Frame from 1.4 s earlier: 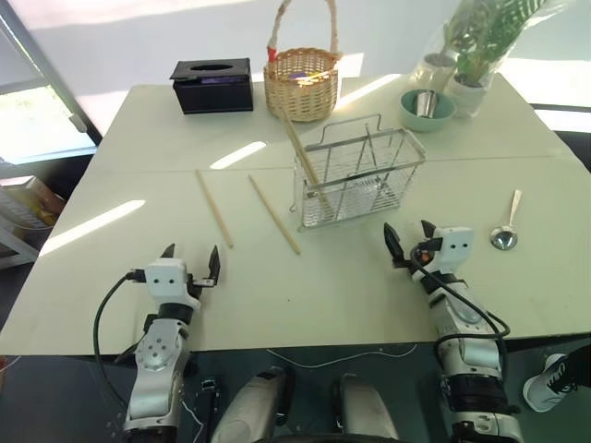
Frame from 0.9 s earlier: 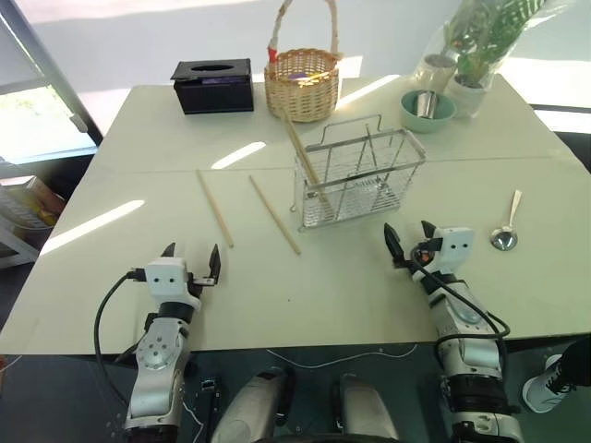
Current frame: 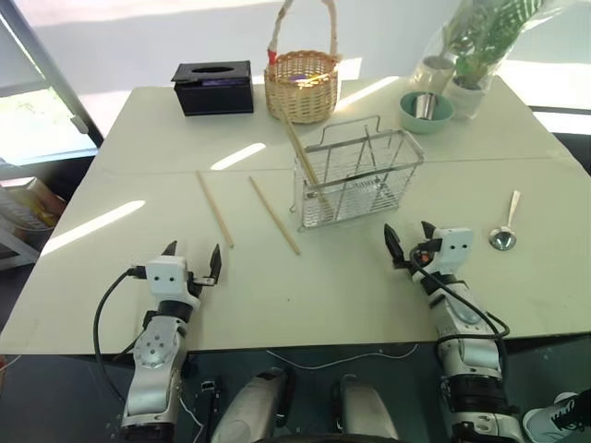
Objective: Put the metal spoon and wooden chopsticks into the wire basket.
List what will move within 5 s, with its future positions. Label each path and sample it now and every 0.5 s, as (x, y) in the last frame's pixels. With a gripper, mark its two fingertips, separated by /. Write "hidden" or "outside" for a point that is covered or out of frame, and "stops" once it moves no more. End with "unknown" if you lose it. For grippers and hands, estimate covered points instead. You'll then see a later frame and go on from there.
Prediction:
metal spoon: (506, 221) (504, 219) (501, 218) hidden (500, 217) (500, 217) (500, 217) (500, 217) (502, 217) (518, 124) (447, 76)
left gripper: (176, 240)/(218, 244) (210, 228)/(244, 245) (243, 216)/(270, 246) (270, 207)/(293, 244) (274, 215)/(300, 250) (267, 212)/(298, 245) (257, 197)/(291, 227) (253, 191)/(290, 219) (253, 188)/(291, 215) (255, 186)/(292, 215) (259, 209)/(290, 244)
right gripper: (385, 223)/(422, 221) (390, 222)/(429, 219) (396, 220)/(436, 218) (431, 197)/(472, 197) (473, 195)/(511, 195) (487, 202)/(524, 203) (490, 204)/(525, 206) (495, 205)/(519, 207) (504, 206)/(512, 207) (517, 116)/(525, 117) (446, 76)/(454, 75)

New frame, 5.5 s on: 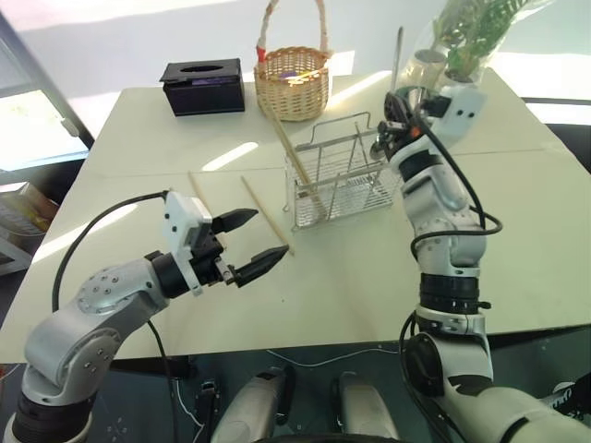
metal spoon: (389, 96) (384, 159) (385, 156) (387, 155) (391, 153) (401, 155) stops
wooden chopstick: (270, 216) (270, 216) (270, 216) (270, 216) (272, 213) (279, 211) (278, 212) (273, 213) (268, 213) (259, 142) (280, 77)
wooden chopstick: (210, 210) (210, 210) (210, 210) (210, 210) (211, 206) (221, 204) stops
left gripper: (259, 211)/(289, 246) (254, 207)/(287, 239) (237, 205)/(273, 226) (229, 201)/(270, 213) (240, 191)/(284, 192) (245, 197)/(284, 197) (244, 200)/(281, 198) (253, 203)/(275, 201) (262, 205)/(269, 204) (255, 121)/(262, 118) (280, 39)/(287, 40)
right gripper: (388, 93)/(395, 94) (369, 92)/(410, 100) (367, 130)/(406, 117) (369, 187)/(399, 159) (373, 208)/(399, 176) (372, 210)/(397, 181) (377, 216)/(401, 186) (383, 220)/(405, 189) (389, 223)/(410, 192) (410, 211)/(435, 184) (420, 205)/(449, 181)

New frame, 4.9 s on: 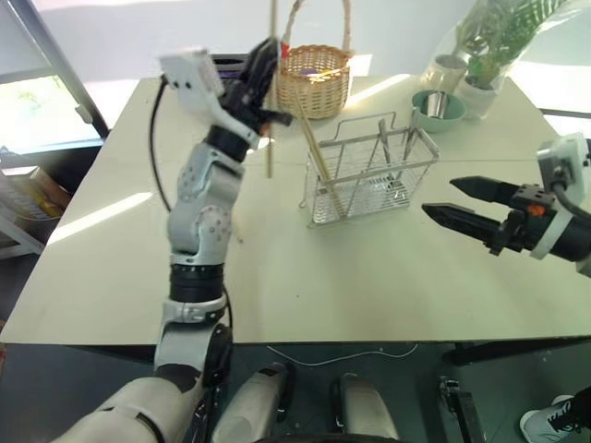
wooden chopstick: (272, 76) (311, 84) (334, 81) (337, 84) (335, 129) (337, 152) (345, 153) stops
wooden chopstick: (221, 204) (221, 204) (221, 204) (221, 204) (221, 204) (221, 204) (221, 204) (227, 201) hidden hidden (241, 100)
left gripper: (272, 38)/(279, 39) (312, 45)/(320, 46) (337, 38)/(346, 39) (341, 40)/(349, 41) (333, 68)/(361, 73) (305, 49)/(350, 48) (209, 111)/(249, 113) (219, 177)/(260, 174) (220, 193)/(251, 190) (225, 197)/(238, 195) (234, 120)/(242, 119)
right gripper: (421, 205)/(450, 181) (414, 207)/(444, 183) (411, 207)/(442, 185) (413, 205)/(445, 183) (413, 201)/(446, 180) (404, 206)/(434, 179) (384, 220)/(404, 186) (372, 220)/(390, 188) (371, 227)/(390, 196) (376, 229)/(394, 197) (386, 226)/(406, 196)

